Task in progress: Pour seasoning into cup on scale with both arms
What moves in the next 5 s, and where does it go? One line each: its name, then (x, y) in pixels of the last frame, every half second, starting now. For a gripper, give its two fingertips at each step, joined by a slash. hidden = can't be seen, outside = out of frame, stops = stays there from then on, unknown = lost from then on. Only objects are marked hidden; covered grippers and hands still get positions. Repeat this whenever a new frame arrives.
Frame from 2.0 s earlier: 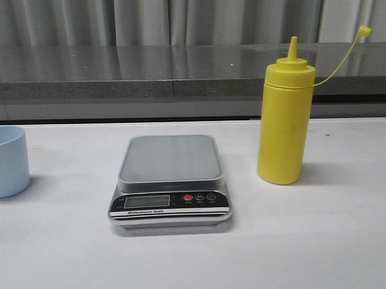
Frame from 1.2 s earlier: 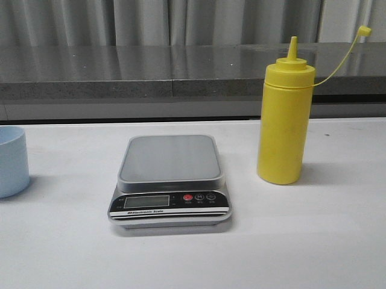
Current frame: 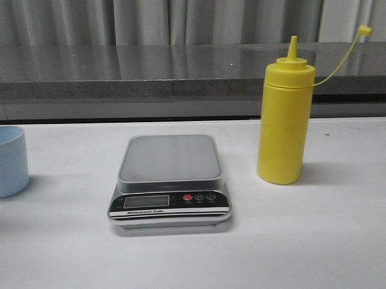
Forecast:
light blue cup: (2, 161) (2, 161) (2, 161) (21, 134) (40, 107) (86, 102) (149, 113) (174, 123) (174, 126) stops
robot's left gripper: outside outside outside outside outside (72, 58)/(74, 57) (147, 96)/(149, 96) (149, 115)/(151, 115) (150, 114)/(152, 114) (133, 105)/(165, 106) (88, 28)/(121, 24)

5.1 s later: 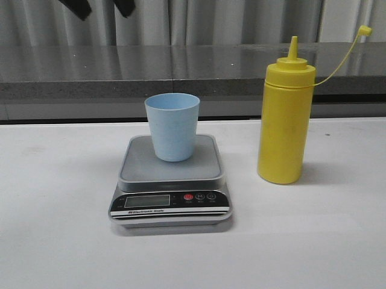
robot's left gripper: (66, 14)/(99, 9) outside outside stops
robot's right gripper: outside outside outside outside outside outside outside outside (357, 61)/(379, 60) (331, 97)/(380, 91) (302, 110)/(346, 102)

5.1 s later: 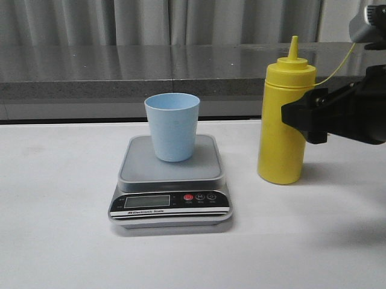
yellow squeeze bottle: (286, 118) (286, 118) (286, 118) (284, 110) (280, 97) (276, 84) (266, 76) (259, 78) (256, 83) (254, 82) (253, 80)
robot's right gripper: (298, 113)/(341, 105) (288, 148)/(329, 139) (274, 133)/(313, 125) (265, 132)/(302, 124) (268, 131)/(299, 124) (264, 104)/(292, 86) (257, 101)/(273, 73) (268, 104)/(274, 73) (263, 94)/(259, 62) (261, 94)/(249, 64) (264, 94)/(253, 63)

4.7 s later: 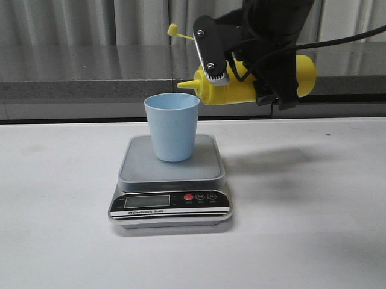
yellow squeeze bottle: (253, 81) (251, 77) (245, 55) (260, 25) (272, 64) (278, 99) (275, 115) (276, 115) (277, 116) stops
robot's right gripper: (264, 94)/(252, 64) (263, 94)/(254, 63) (230, 54)/(242, 24) (251, 29)/(278, 13) (267, 72)/(298, 64) (260, 110)/(290, 102) (259, 129)/(288, 121) (258, 131)/(292, 121) (279, 159)/(318, 149) (326, 140)/(373, 133) outside

